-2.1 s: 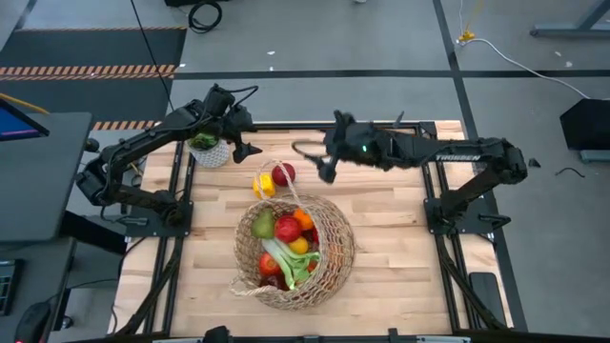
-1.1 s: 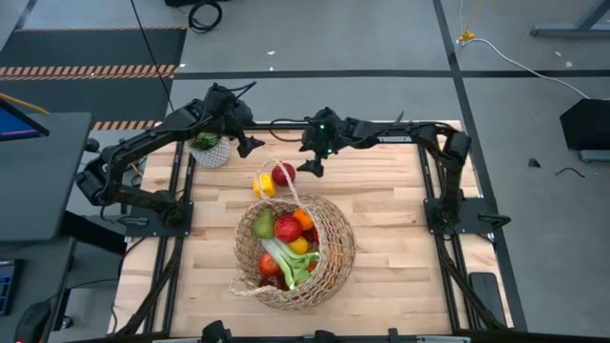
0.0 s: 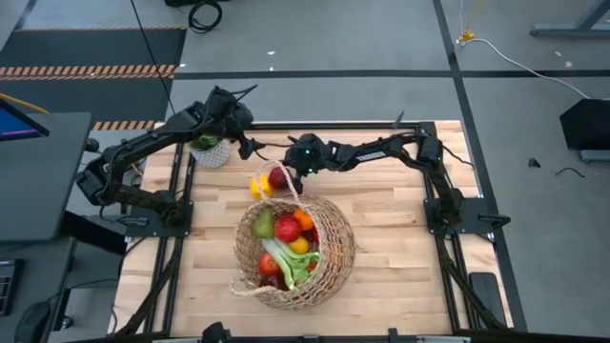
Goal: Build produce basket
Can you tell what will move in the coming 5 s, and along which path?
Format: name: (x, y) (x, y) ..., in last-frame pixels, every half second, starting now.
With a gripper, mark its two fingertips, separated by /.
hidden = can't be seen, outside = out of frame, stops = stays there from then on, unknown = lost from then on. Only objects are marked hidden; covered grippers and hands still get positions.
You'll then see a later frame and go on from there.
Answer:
dark red pomegranate: (279, 178) (279, 178) (284, 177) (289, 177) (293, 173) (297, 164) (295, 161) (289, 160) stops
robot's left gripper: (257, 128)/(265, 145) (256, 131)/(264, 148) (257, 129)/(266, 146) (257, 128)/(266, 145) (256, 129)/(266, 145) (254, 132)/(265, 147) (253, 136)/(265, 151) (253, 136)/(264, 151) (254, 137)/(265, 152) (268, 141)/(278, 154) (286, 152)/(291, 166)
robot's right gripper: (277, 184)/(281, 166) (276, 184)/(281, 166) (276, 185)/(281, 169) (284, 168)/(288, 155) (295, 158)/(298, 144) (296, 174)/(299, 156) (298, 173)/(303, 154) (290, 171)/(296, 153) stops

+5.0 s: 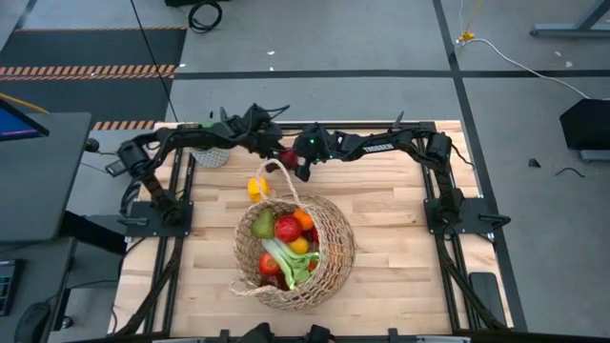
dark red pomegranate: (287, 158) (282, 155) (278, 158) (280, 161) (284, 161) (282, 153) (281, 145) (277, 142) (273, 141) (267, 168) (259, 214)
robot's left gripper: (286, 152)/(291, 166) (291, 155)/(292, 172) (282, 141)/(284, 161) (274, 147)/(275, 166) (281, 157)/(281, 176) (287, 153)/(286, 172) (284, 143)/(285, 163) (280, 123)/(282, 147) (278, 120)/(281, 147) (285, 151)/(281, 180) (279, 206)/(267, 233)
robot's right gripper: (289, 168)/(295, 150) (288, 168)/(295, 150) (289, 168)/(296, 151) (289, 168)/(296, 151) (287, 167)/(294, 149) (286, 166)/(293, 148) (281, 158)/(288, 140) (274, 140)/(281, 119) (268, 144)/(272, 119) (265, 176)/(266, 147) (271, 229)/(264, 199)

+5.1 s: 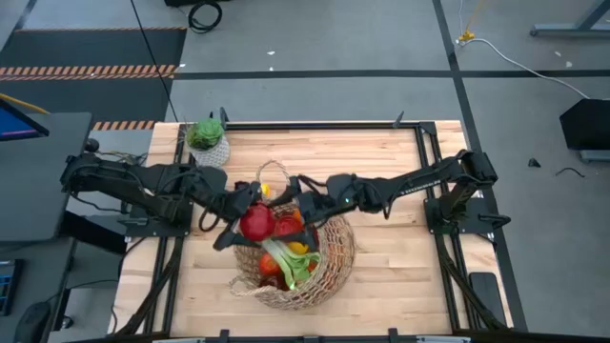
dark red pomegranate: (257, 223) (255, 224) (262, 230) (263, 230) (263, 230) (277, 236) (274, 237) (264, 244) (256, 249) stops
robot's left gripper: (276, 216)/(263, 243) (270, 219)/(264, 247) (272, 223)/(269, 249) (274, 222)/(271, 249) (273, 224)/(269, 252) (270, 222)/(268, 249) (264, 226)/(262, 253) (261, 211)/(260, 238) (255, 181)/(260, 206) (246, 151)/(254, 173) (227, 122)/(241, 141)
robot's right gripper: (273, 240)/(265, 209) (275, 249)/(273, 219) (266, 225)/(270, 197) (263, 242)/(266, 216) (263, 239)/(268, 213) (276, 253)/(280, 227) (283, 256)/(288, 228) (288, 239)/(296, 212) (290, 214)/(301, 187) (293, 161)/(308, 140) (308, 132)/(323, 112)

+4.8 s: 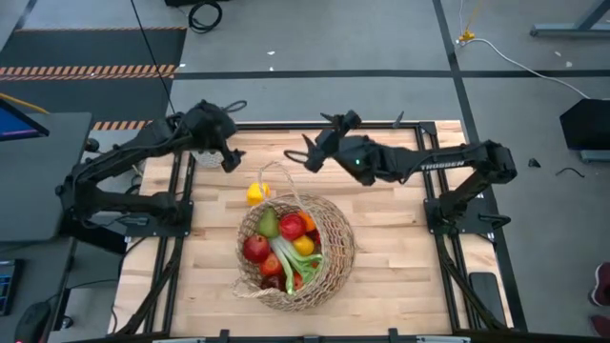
robot's left gripper: (235, 133)/(247, 153) (233, 123)/(244, 142) (234, 131)/(242, 150) (236, 137)/(243, 157) (235, 137)/(244, 156) (240, 129)/(250, 147) (244, 136)/(251, 153) (249, 161)/(252, 178) (251, 162)/(251, 180) (260, 176)/(252, 196) (262, 184)/(252, 203)
robot's right gripper: (304, 134)/(321, 114) (312, 127)/(327, 107) (318, 125)/(331, 106) (317, 131)/(330, 112) (317, 132)/(329, 113) (320, 139)/(332, 121) (323, 138)/(336, 121) (327, 132)/(340, 116) (331, 122)/(344, 106) stops

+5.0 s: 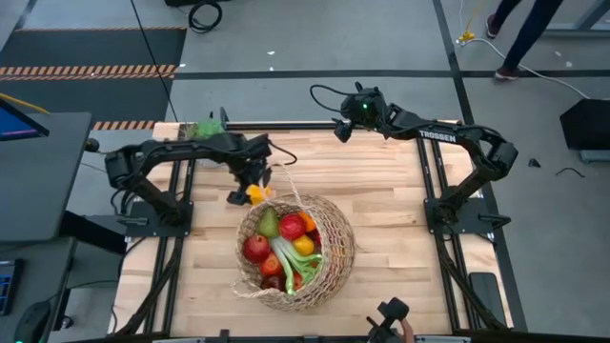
yellow bell pepper: (258, 193) (258, 193) (258, 193) (258, 186) (258, 164) (259, 142) (265, 176) (272, 215) (278, 254) (291, 253) (301, 252)
robot's left gripper: (261, 184)/(252, 203) (263, 187)/(255, 205) (260, 183)/(252, 201) (251, 178)/(246, 194) (240, 138)/(241, 157) (259, 127)/(261, 148) (272, 180)/(267, 204) (278, 204)/(276, 229) (278, 235)/(270, 260) (292, 236)/(285, 262) (305, 236)/(297, 262)
robot's right gripper: (334, 119)/(346, 103) (337, 120)/(350, 105) (337, 119)/(350, 104) (337, 119)/(350, 104) (337, 120)/(350, 106) (338, 121)/(350, 106) (340, 124)/(352, 110) (332, 148)/(343, 134) (330, 159)/(340, 144) (332, 166)/(342, 150) (338, 153)/(348, 136)

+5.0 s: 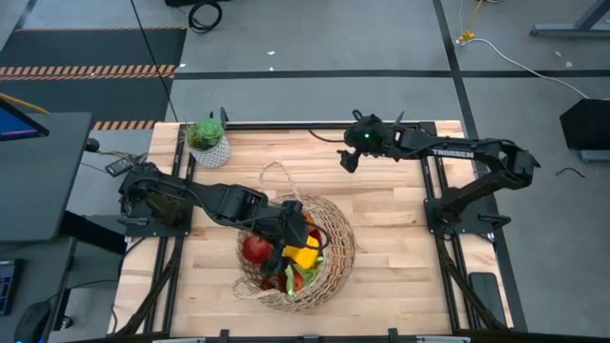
yellow bell pepper: (302, 252) (309, 252) (306, 240) (303, 227) (302, 217) (309, 217) (314, 216) (317, 215) (315, 217) (313, 226) (316, 242)
robot's left gripper: (305, 236)/(298, 262) (313, 237)/(305, 264) (303, 230)/(294, 256) (296, 206)/(293, 230) (301, 203)/(301, 228) (308, 202)/(309, 227) (311, 202)/(311, 227) (316, 201)/(316, 226) (316, 201)/(316, 226) (309, 208)/(310, 232) (306, 205)/(308, 233)
robot's right gripper: (338, 152)/(349, 135) (342, 163)/(352, 145) (349, 173)/(357, 156) (356, 177)/(364, 159) (359, 181)/(366, 164) (357, 181)/(364, 163) (357, 181)/(364, 164) (357, 182)/(365, 164) (354, 178)/(361, 161) (351, 175)/(359, 158) (351, 174)/(358, 157)

